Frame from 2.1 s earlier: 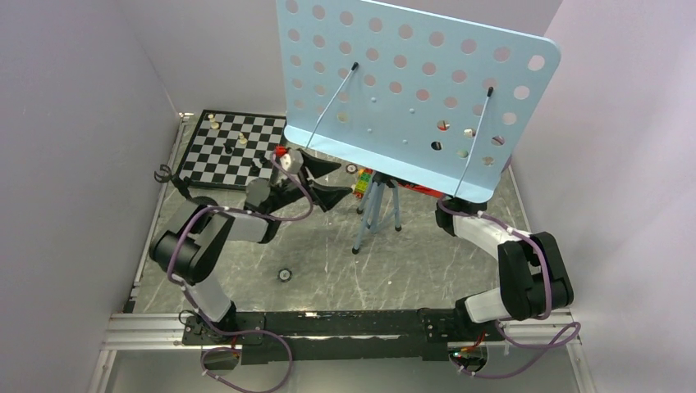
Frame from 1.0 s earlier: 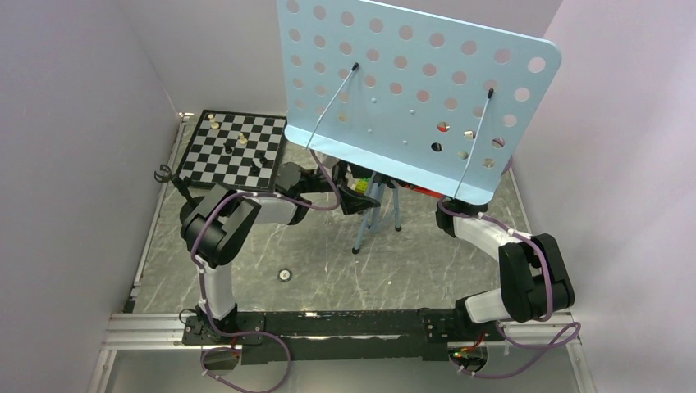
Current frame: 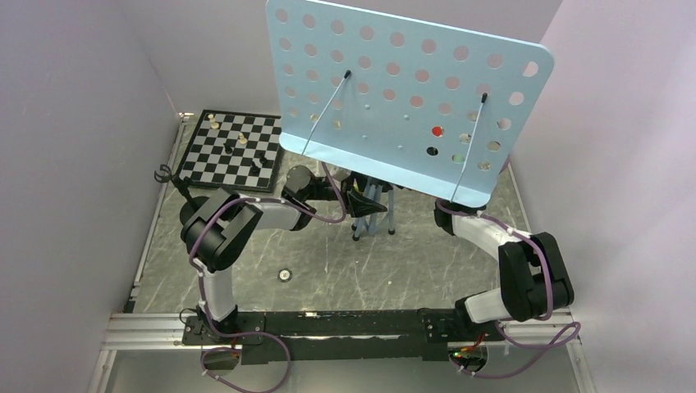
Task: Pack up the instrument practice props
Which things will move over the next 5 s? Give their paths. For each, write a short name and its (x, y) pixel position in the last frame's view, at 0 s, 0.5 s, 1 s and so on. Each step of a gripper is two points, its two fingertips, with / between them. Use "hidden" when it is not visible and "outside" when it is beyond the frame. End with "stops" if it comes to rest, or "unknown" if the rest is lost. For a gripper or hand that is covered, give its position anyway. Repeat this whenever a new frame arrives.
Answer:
light blue music stand: (408, 117) (388, 117) (370, 121) (358, 134) (352, 147) (352, 159) (359, 180) (367, 193) (370, 195) stops
robot's left gripper: (389, 192)/(388, 208) (378, 204)/(378, 219) (364, 213)/(366, 226) (351, 216)/(356, 225) (348, 220)/(354, 227) (345, 218)/(354, 224) (336, 209)/(346, 214) (338, 192)/(340, 193) (328, 201)/(347, 211) (349, 223)/(361, 232) (352, 225)/(362, 230)
robot's right gripper: (369, 166)/(369, 160) (358, 168)/(356, 163) (347, 169)/(345, 167) (340, 167)/(337, 168) (335, 173)/(334, 175) (337, 175)/(337, 178) (343, 185)/(345, 188) (343, 194)/(345, 197) (352, 196)/(354, 199) (353, 197)/(355, 200) (355, 200)/(362, 210)

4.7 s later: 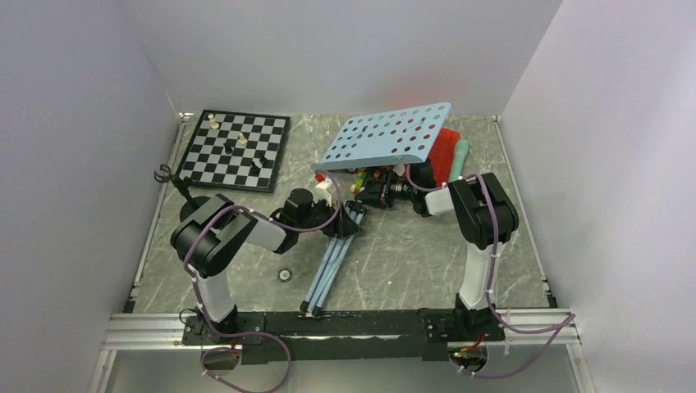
colourful toy brick car: (364, 180) (364, 180) (364, 180) (364, 180) (365, 181) (366, 184) (367, 185) (366, 185) (361, 185) (343, 197) (340, 199)
robot's left gripper: (352, 225)/(362, 230) (349, 223)/(360, 229) (347, 221)/(359, 228) (349, 212)/(350, 213) (344, 209)/(346, 210) (343, 207)/(345, 208) (344, 207)/(345, 207) (343, 208)/(344, 209) (343, 214)/(344, 215) (343, 221)/(345, 222) (348, 204)/(363, 214)
robot's right gripper: (355, 198)/(357, 201) (357, 201)/(367, 215) (369, 212)/(383, 227) (380, 220)/(398, 235) (377, 213)/(395, 228) (371, 218)/(394, 230) (370, 224)/(395, 232) (366, 244)/(394, 243) (375, 253)/(404, 251) (362, 221)/(389, 219) (362, 208)/(388, 204)

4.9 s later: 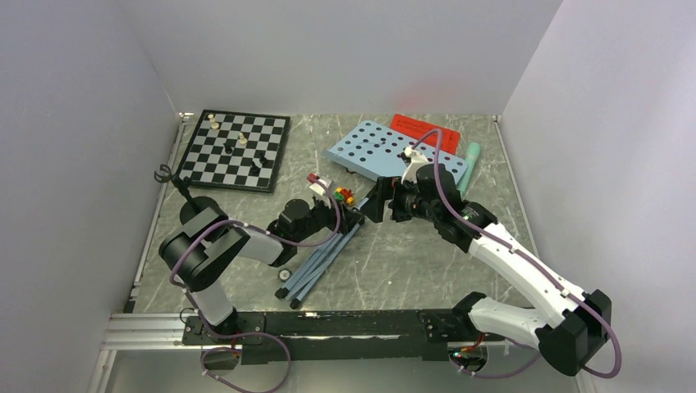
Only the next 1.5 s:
mint green toy microphone: (468, 170) (485, 179) (498, 187) (504, 191)
robot's left gripper: (349, 205)/(363, 214) (320, 187)/(346, 200) (301, 193)/(329, 201) (285, 191)/(316, 194)
robot's right gripper: (362, 208)/(388, 204) (376, 199)/(404, 194) (386, 200)/(414, 197) (389, 198)/(418, 195)

